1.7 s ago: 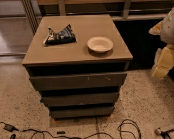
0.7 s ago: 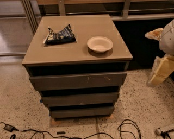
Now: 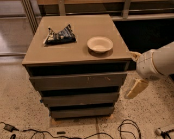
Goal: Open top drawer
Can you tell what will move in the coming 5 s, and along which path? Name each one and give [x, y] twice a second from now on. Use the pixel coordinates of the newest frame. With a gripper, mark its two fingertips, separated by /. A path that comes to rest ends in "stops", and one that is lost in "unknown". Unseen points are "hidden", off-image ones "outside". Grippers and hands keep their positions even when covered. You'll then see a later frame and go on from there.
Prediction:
robot gripper: [128, 53]/[127, 98] [128, 54]/[127, 99] [119, 59]/[119, 102] [107, 65]/[109, 106] [103, 68]/[104, 107] [103, 68]/[103, 103] [102, 67]/[101, 100] [101, 65]/[99, 97] [102, 66]/[99, 97] [102, 66]/[99, 96] [100, 68]/[97, 93]

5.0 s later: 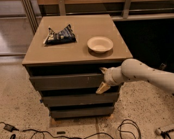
gray top drawer: [78, 81] [78, 82] [78, 82] [78, 83] [78, 84] [78, 84] [78, 84] [78, 84] [78, 84] [78, 85] [78, 87]
robot gripper: [100, 68]/[97, 93] [99, 71]/[97, 84] [98, 73]/[97, 82] [98, 75]/[97, 83] [98, 77]/[97, 84] [98, 78]/[97, 84] [98, 78]/[97, 84] [99, 74]/[98, 89] [99, 74]/[97, 88] [98, 79]/[97, 85] [100, 83]/[99, 89]

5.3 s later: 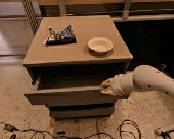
robot gripper: [101, 85]/[101, 91] [101, 85]/[100, 92] [101, 86]/[100, 92] [103, 79]/[102, 99] [104, 76]/[103, 109] [102, 81]/[101, 105] [101, 87]/[100, 96] [101, 99]/[101, 101] [107, 112]/[107, 114] [105, 108]/[105, 111] [102, 93]/[102, 107]

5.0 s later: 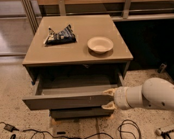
gray top drawer: [79, 91] [79, 91] [79, 91] [79, 91] [79, 91] [79, 91] [79, 91] [79, 93] [79, 95] stops
robot gripper: [102, 93]/[102, 107] [100, 82]/[102, 115] [101, 79]/[105, 119] [97, 79]/[102, 117] [96, 80]/[100, 115] [95, 84]/[98, 111] [94, 90]/[94, 102] [100, 101]/[100, 107] [107, 116]/[107, 118] [107, 115]/[107, 120] [108, 105]/[112, 130]

